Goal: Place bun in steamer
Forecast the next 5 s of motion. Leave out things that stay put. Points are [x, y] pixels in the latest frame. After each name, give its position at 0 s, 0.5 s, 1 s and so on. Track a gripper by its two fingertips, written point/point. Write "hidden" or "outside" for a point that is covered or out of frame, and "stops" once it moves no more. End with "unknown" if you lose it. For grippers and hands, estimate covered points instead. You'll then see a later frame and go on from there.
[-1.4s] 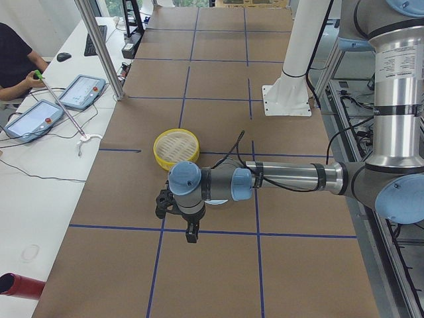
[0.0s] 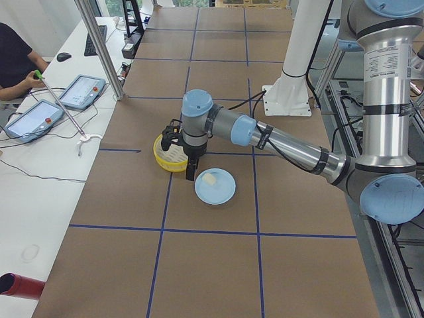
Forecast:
pale cream bun: [209, 179] [209, 179] [209, 179] [209, 179] [209, 179] [209, 179] [209, 179] [210, 178] [210, 177] [207, 171] [201, 156]
black robot gripper: [190, 180]/[193, 169] [194, 176]/[197, 166] [197, 173]/[200, 163] [201, 178]/[204, 167] [204, 187]/[208, 176] [205, 187]/[209, 176] [206, 187]/[210, 176] [207, 185]/[210, 176] [207, 182]/[210, 175] [205, 174]/[207, 169] [198, 160]/[201, 154]

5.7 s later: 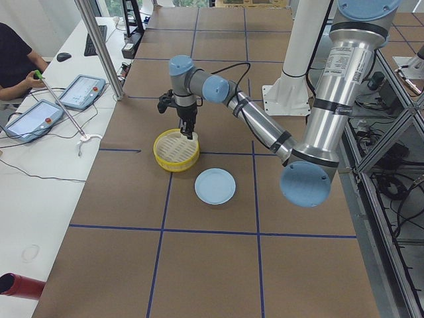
pale cream bun: [191, 136] [179, 131] [178, 135] [178, 141] [178, 147] stops
black robot gripper: [189, 138]/[191, 133] [177, 133]/[179, 128] [175, 138]/[178, 132] [175, 144]/[178, 137] [174, 151]/[179, 142] [165, 145]/[170, 136] [160, 153]/[166, 143] [166, 197]/[171, 186] [171, 241]/[176, 229] [177, 244]/[181, 232] [183, 247]/[187, 234]

